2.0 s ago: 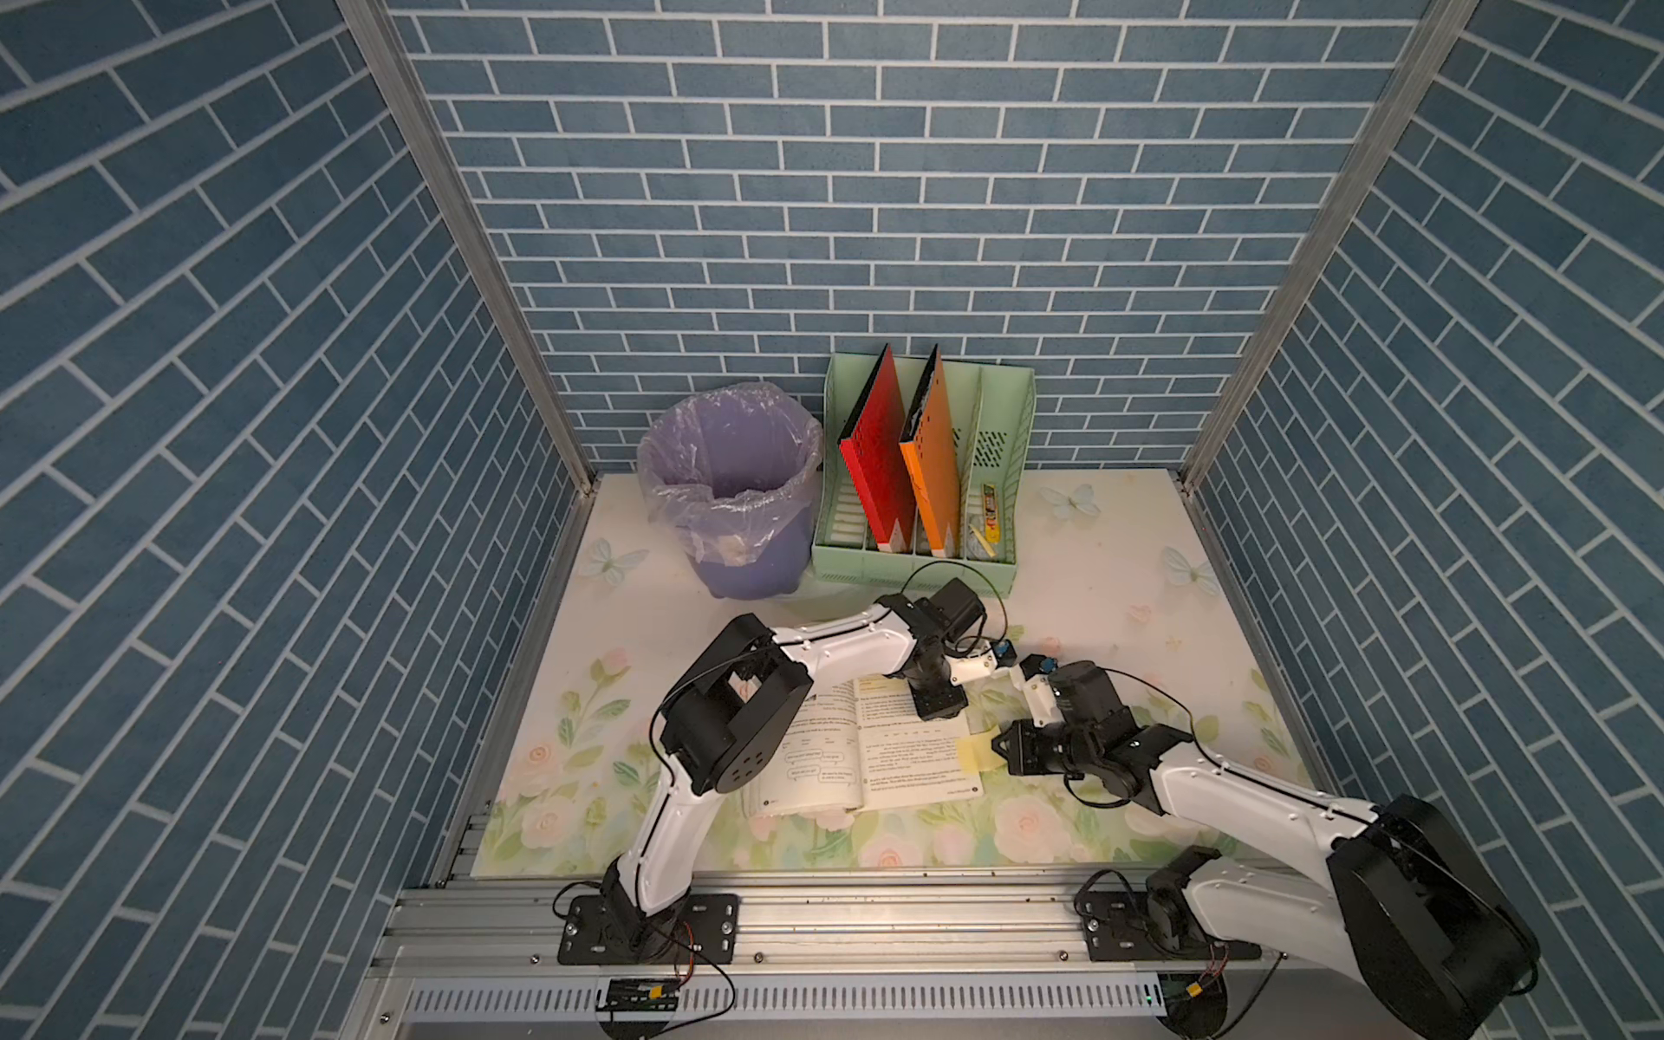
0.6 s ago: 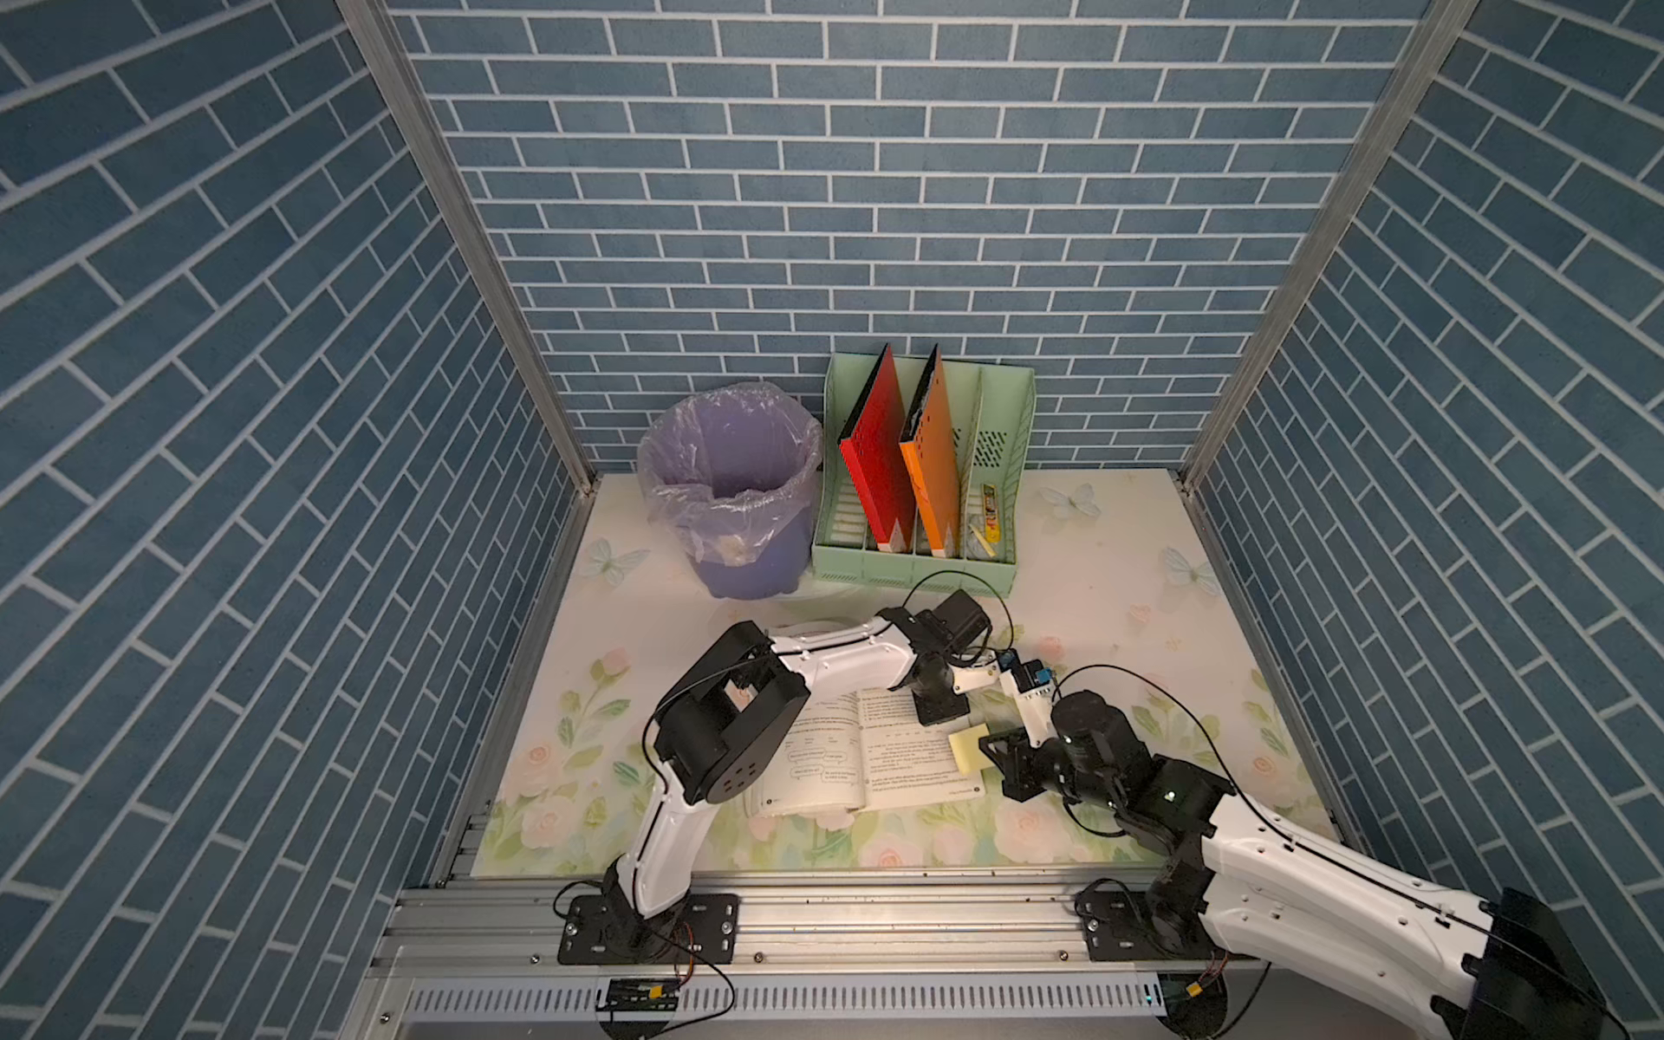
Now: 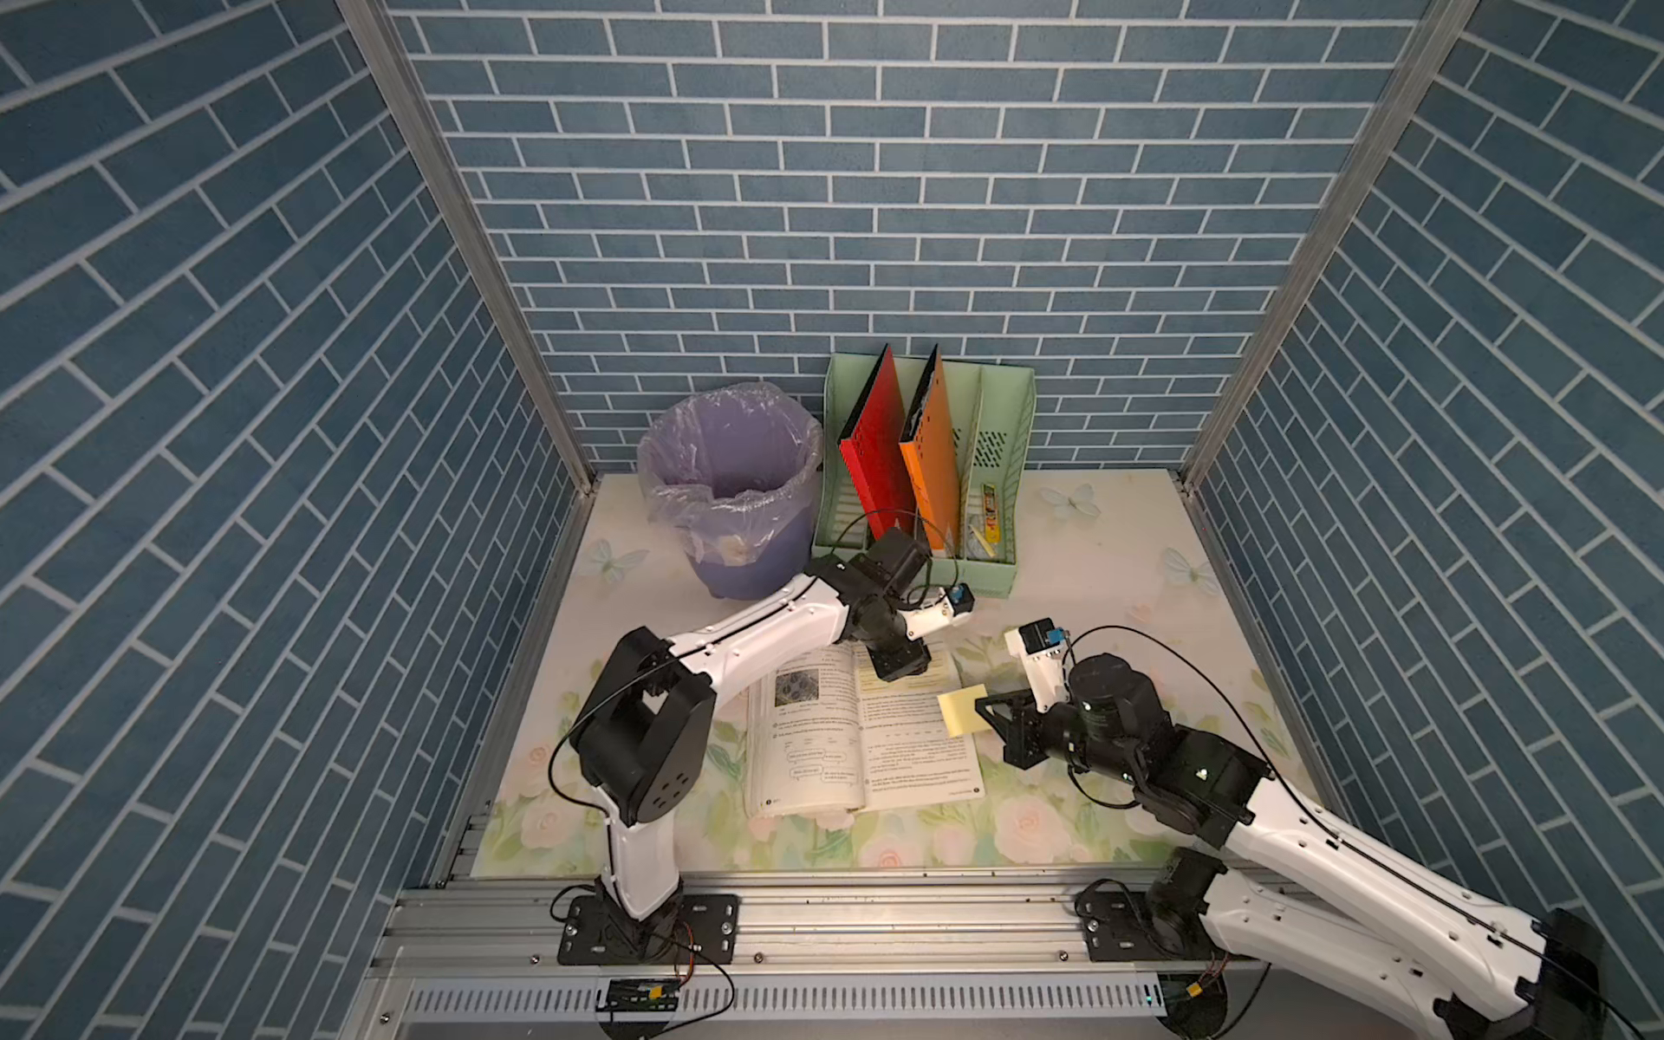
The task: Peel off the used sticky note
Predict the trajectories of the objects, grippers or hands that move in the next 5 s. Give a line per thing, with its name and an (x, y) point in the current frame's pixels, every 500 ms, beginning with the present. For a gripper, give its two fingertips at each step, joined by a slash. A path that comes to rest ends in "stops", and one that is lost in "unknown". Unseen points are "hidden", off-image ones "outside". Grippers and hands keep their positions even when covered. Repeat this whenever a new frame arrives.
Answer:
yellow sticky note: (965, 710) (885, 580) (803, 478) (751, 442) hidden hidden hidden hidden hidden hidden hidden
robot's left gripper: (909, 643)/(921, 670) (748, 603)/(782, 641) (674, 655)/(711, 687) (673, 657)/(714, 691) (674, 652)/(714, 686) (674, 657)/(713, 691) (750, 678)/(778, 721) (760, 678)/(785, 720) (750, 698)/(771, 733) stops
robot's right gripper: (976, 705)/(978, 705) (926, 588)/(928, 588) (797, 448)/(799, 447) (752, 443)/(753, 442) (722, 430)/(773, 409) (780, 468)/(842, 441) (927, 652)/(986, 639) (948, 708)/(1001, 714) (927, 715)/(972, 728) (903, 712)/(930, 731) (884, 705)/(899, 720)

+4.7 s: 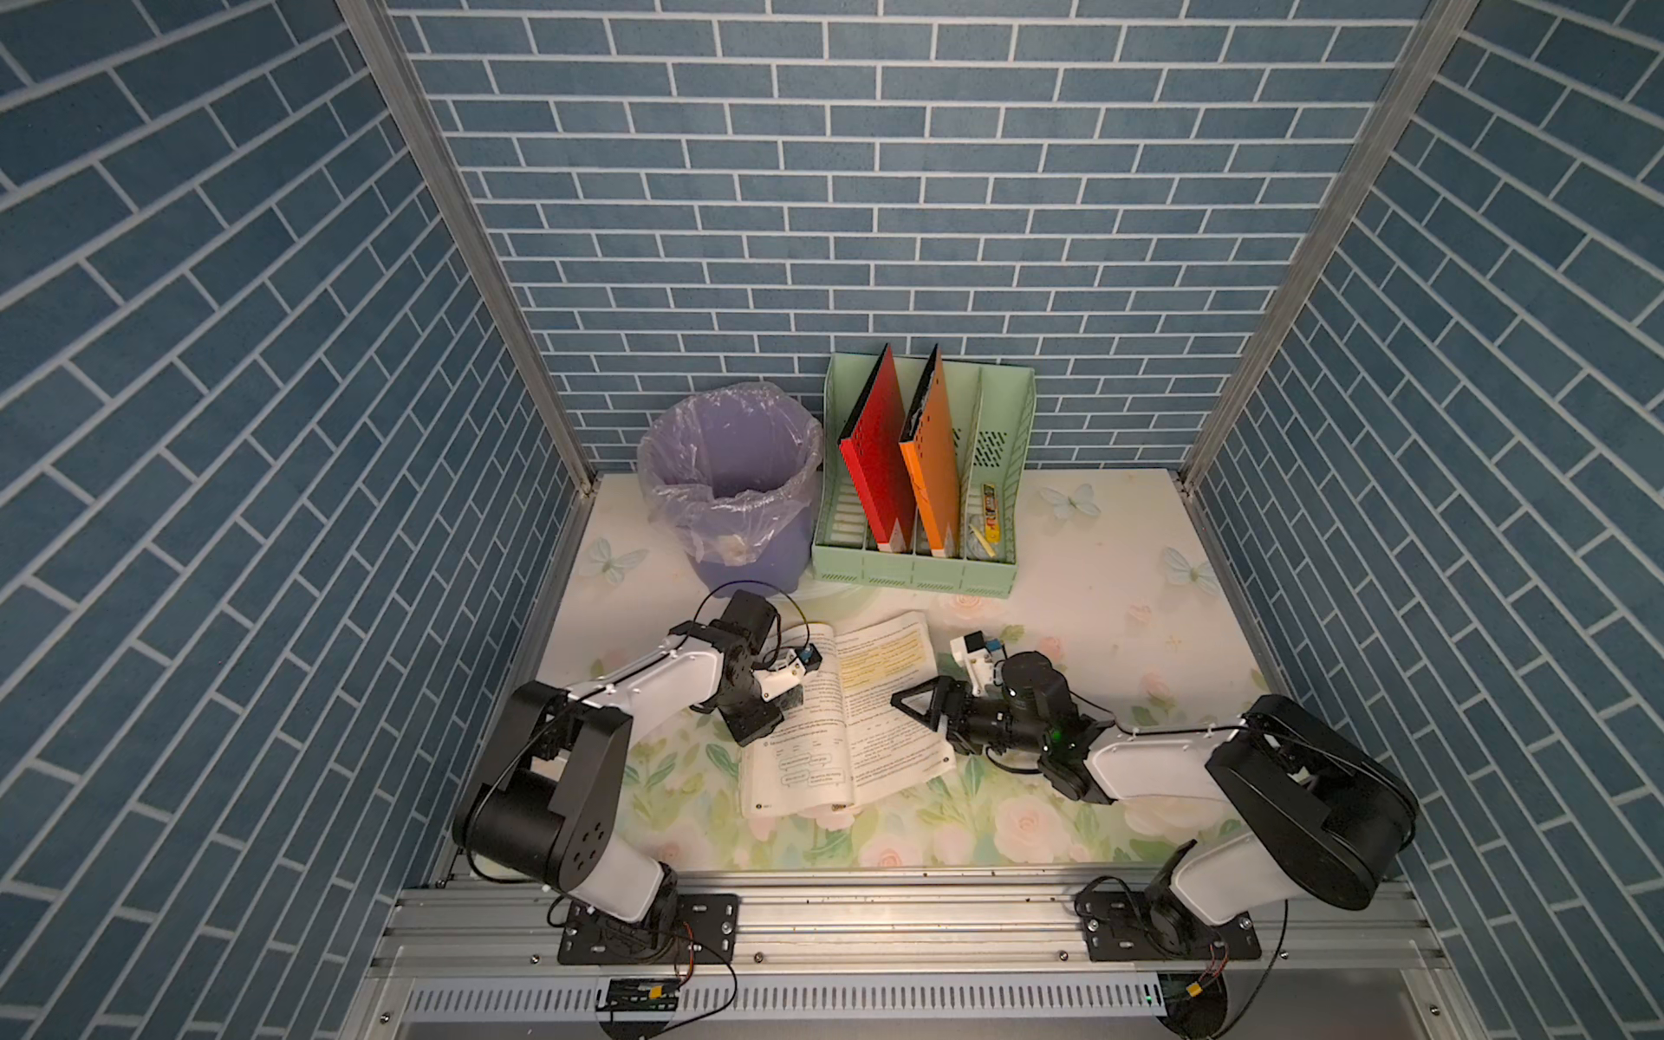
textbook with orange cover: (848, 715) (853, 712) (874, 712) (991, 676) (988, 712) (985, 710) (983, 710) (980, 705) (971, 697) (972, 687) (1008, 666)
robot's left gripper: (752, 706)/(768, 734) (752, 705)/(767, 733) (765, 681)/(780, 710) (761, 670)/(779, 699) (763, 665)/(780, 694) (857, 669)/(870, 698) (909, 689)/(919, 718) (911, 690)/(920, 717) (911, 691)/(920, 717) (905, 687)/(914, 712) (867, 657)/(878, 682)
robot's right gripper: (892, 700)/(911, 718) (894, 708)/(908, 720) (950, 708)/(953, 709) (1010, 671)/(1014, 671) (906, 714)/(959, 702) (1021, 696)/(1065, 717) (1005, 692)/(1036, 711) (987, 691)/(1006, 709) (948, 692)/(959, 707) (929, 697)/(938, 709) (981, 701)/(985, 702)

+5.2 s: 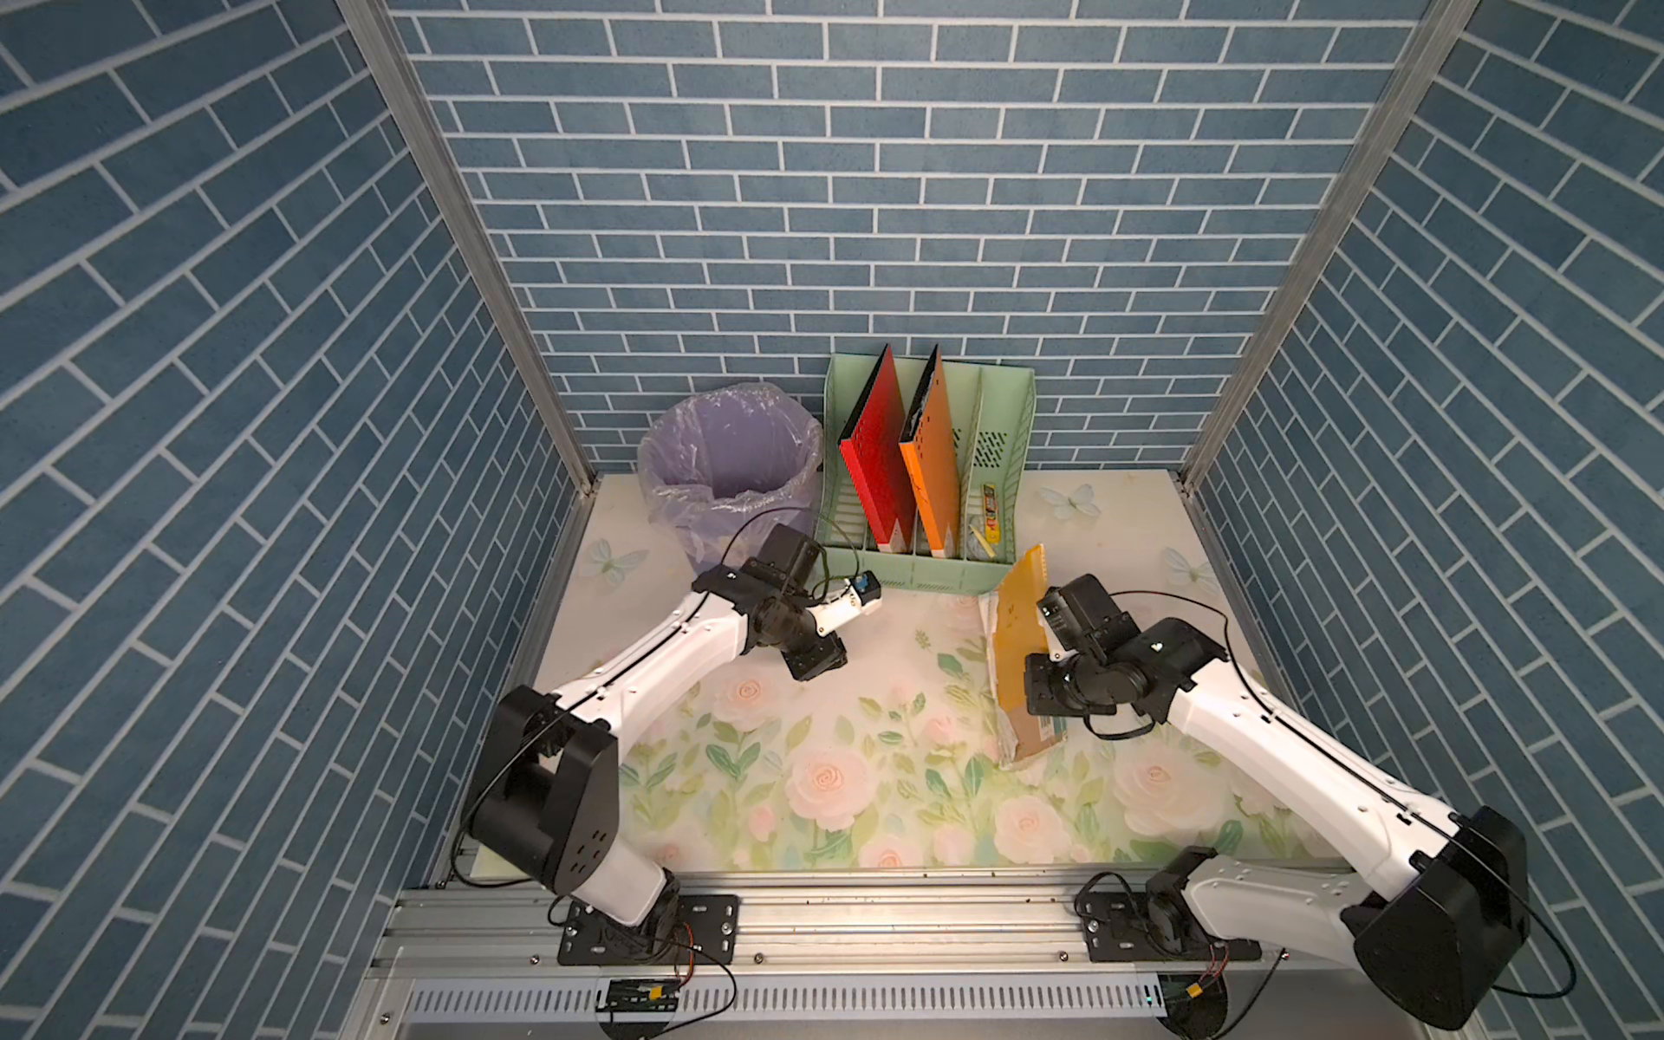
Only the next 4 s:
textbook with orange cover: (1022, 658) (1030, 692) (936, 694) (933, 694) (928, 696) stops
robot's left gripper: (829, 638)/(842, 663) (770, 652)/(787, 676) (758, 653)/(777, 678) (754, 665)/(773, 689) (736, 659)/(769, 692) (694, 639)/(749, 662) (657, 629)/(720, 634) (641, 629)/(706, 626) (643, 605)/(708, 601)
robot's right gripper: (1032, 693)/(1037, 693) (1031, 727)/(1036, 725) (845, 734)/(904, 712) (944, 663)/(1001, 673) (948, 728)/(994, 732) (1008, 649)/(1070, 659) (1118, 619)/(1187, 638) (1131, 630)/(1200, 648) (1106, 606)/(1174, 612)

